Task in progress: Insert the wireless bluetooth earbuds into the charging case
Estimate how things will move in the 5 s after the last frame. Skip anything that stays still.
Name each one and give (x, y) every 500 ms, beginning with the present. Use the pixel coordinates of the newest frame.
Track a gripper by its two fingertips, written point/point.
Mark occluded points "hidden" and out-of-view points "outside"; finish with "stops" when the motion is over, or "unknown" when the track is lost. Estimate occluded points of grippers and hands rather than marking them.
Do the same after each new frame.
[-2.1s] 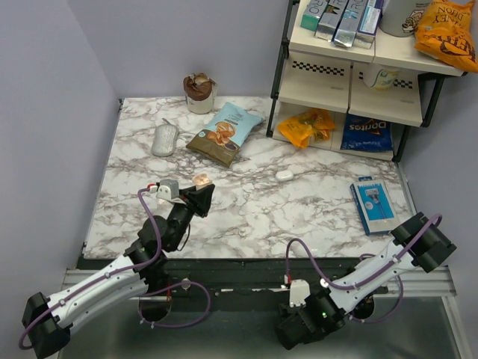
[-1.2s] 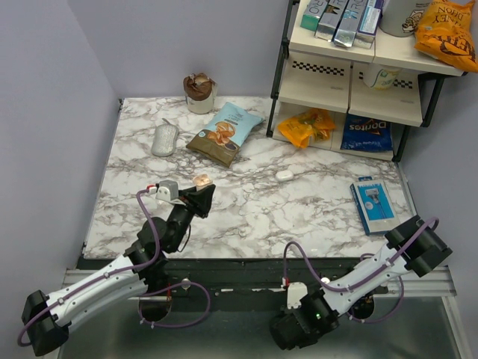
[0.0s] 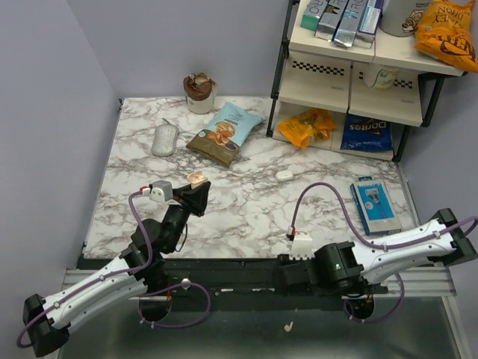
beige earbud: (288, 327) (288, 327) (288, 332) (289, 334) hidden hidden hidden hidden hidden hidden (250, 187)
robot's left gripper: (204, 180)/(209, 181) (204, 183)/(209, 184) (203, 183)/(208, 184) (204, 184)/(209, 185) (204, 184)/(209, 185) (200, 183)/(205, 184) (195, 182)/(200, 182) (196, 185)/(201, 185) stops
robot's right gripper: (276, 290)/(289, 290) (281, 317)/(295, 314) (277, 332)/(291, 328) (284, 333)/(291, 331) (284, 325)/(287, 325) (247, 222)/(251, 222) (241, 193)/(244, 192) (241, 187)/(253, 181) (247, 180)/(260, 182) (241, 173)/(252, 177) (246, 182)/(258, 185)

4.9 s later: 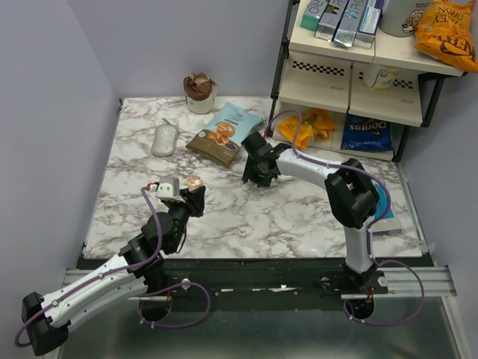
beige charging case: (193, 182) (193, 182) (194, 182) (195, 182) (212, 180) (241, 168) (259, 158) (259, 151) hidden hidden hidden
robot's left gripper: (198, 185)/(204, 186) (198, 185)/(204, 186) (199, 185)/(204, 185) (200, 185)/(206, 185) (216, 182)/(221, 184) (250, 163)/(254, 168) (268, 157)/(270, 163) (273, 147)/(275, 154) (274, 142)/(276, 148) (274, 139)/(275, 144) (274, 139)/(276, 144)
robot's right gripper: (246, 181)/(258, 185) (246, 185)/(256, 188) (249, 186)/(253, 188) (253, 184)/(256, 184) (263, 148)/(267, 147) (272, 145)/(275, 143) (267, 149)/(270, 146) (263, 131)/(267, 128) (262, 126)/(266, 124) stops

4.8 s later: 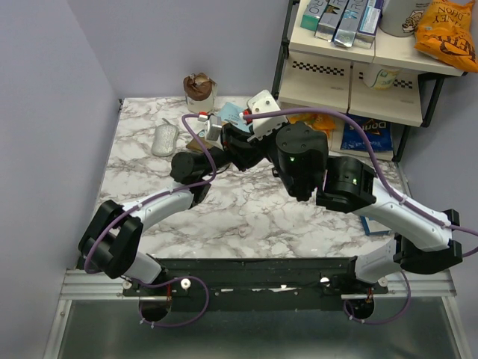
beige charging case: hidden hidden hidden hidden hidden hidden hidden hidden hidden (245, 154) (245, 174)
beige earbud: hidden hidden hidden hidden hidden hidden hidden hidden hidden (249, 156) (249, 177)
robot's left gripper: (274, 139)/(276, 144) (274, 139)/(276, 144) (274, 139)/(276, 144) (274, 139)/(275, 144) (274, 141)/(275, 146) (274, 141)/(275, 146) (274, 141)/(275, 146) (274, 141)/(275, 146) (273, 141)/(275, 146) (246, 156)/(249, 159) (256, 179)/(257, 184)
robot's right gripper: (266, 123)/(270, 120) (262, 128)/(266, 125) (261, 133)/(264, 131) (259, 130)/(263, 128) (259, 132)/(262, 130) (259, 132)/(263, 130) (258, 132)/(261, 130) (251, 137)/(266, 126) (264, 114)/(287, 104) (288, 172)/(304, 170) (285, 173)/(298, 172)

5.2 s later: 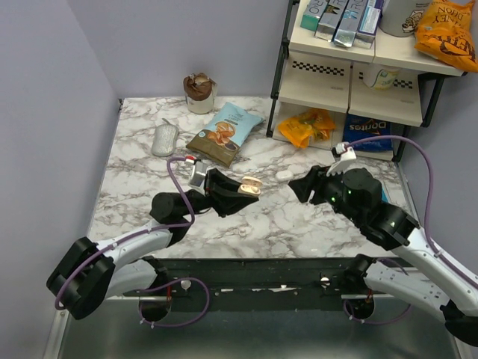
beige charging case: (250, 186) (253, 188) (258, 190) (258, 191) (258, 192) (258, 192) (259, 193) (260, 193) (261, 193) (262, 194) (263, 196)
beige earbud: (254, 191) (257, 193) (261, 194) (261, 195) (262, 195) (262, 196) (263, 197) (263, 197) (264, 197) (264, 197) hidden
robot's left gripper: (258, 190)/(258, 196) (262, 193)/(261, 199) (265, 196)/(264, 201) (265, 197)/(264, 203) (266, 197)/(265, 202) (267, 197)/(266, 202) (267, 197)/(266, 203) stops
robot's right gripper: (291, 181)/(304, 179) (283, 177)/(294, 168) (265, 177)/(275, 166) (262, 182)/(270, 172) (260, 187)/(268, 176) (261, 186)/(270, 174) (260, 190)/(269, 176) (263, 184)/(268, 179) (267, 180)/(267, 180) (263, 185)/(267, 179) (262, 186)/(263, 185)

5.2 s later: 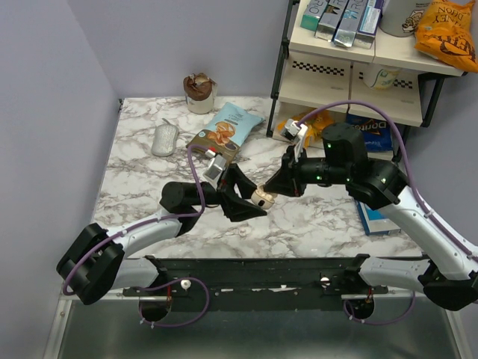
beige charging case: (264, 197) (268, 196) (272, 196) (273, 195) (275, 194) (276, 194) (276, 194) (274, 193) (269, 187) (262, 184) (247, 194)
beige earbud: hidden hidden hidden hidden (279, 197) (279, 197) (279, 197) (277, 196) (273, 190) (266, 187) (251, 197)
robot's left gripper: (271, 196)/(267, 211) (276, 196)/(270, 211) (277, 198)/(272, 209) (277, 195)/(271, 210) (282, 191)/(278, 201) (283, 192)/(278, 202) (282, 197)/(279, 204) (280, 199)/(278, 204) (278, 186)/(278, 193) (267, 182)/(271, 188) (244, 192)/(246, 200)
robot's right gripper: (265, 187)/(265, 185) (272, 184)/(272, 182) (273, 185)/(274, 183) (273, 185)/(274, 183) (274, 185)/(275, 183) (274, 185)/(275, 183) (275, 184)/(276, 182) (275, 184)/(276, 182) (270, 180)/(281, 162) (292, 165)/(309, 161) (293, 178)/(303, 178)

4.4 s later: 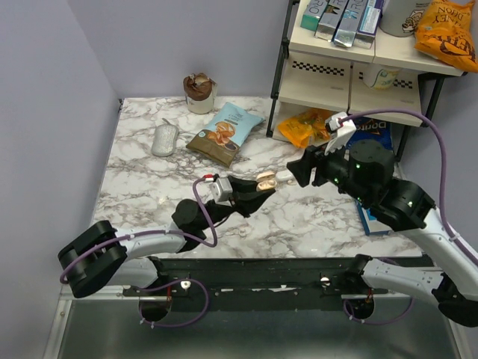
beige charging case: (266, 181) (251, 191) (238, 200) (238, 202) (239, 202) (239, 203) (239, 204) (241, 205) (242, 207) stops
beige earbud: (270, 184) (255, 194) (242, 203) (242, 205) (243, 205) (243, 206) (243, 207) (245, 208) (246, 210) stops
robot's left gripper: (272, 182)/(275, 188) (243, 187)/(246, 195) (245, 201)/(246, 209) (245, 203)/(247, 210) (246, 203)/(248, 210) (247, 204)/(248, 211) (246, 206)/(248, 213) (248, 207)/(249, 214) (249, 209)/(250, 216) stops
robot's right gripper: (288, 162)/(305, 155) (298, 174)/(311, 174) (286, 181)/(297, 180) (283, 183)/(294, 182) (279, 183)/(290, 182) (264, 193)/(276, 194) (271, 192)/(282, 190) (263, 196)/(273, 191) (265, 198)/(273, 195) (269, 200)/(272, 198) (262, 202)/(265, 202)

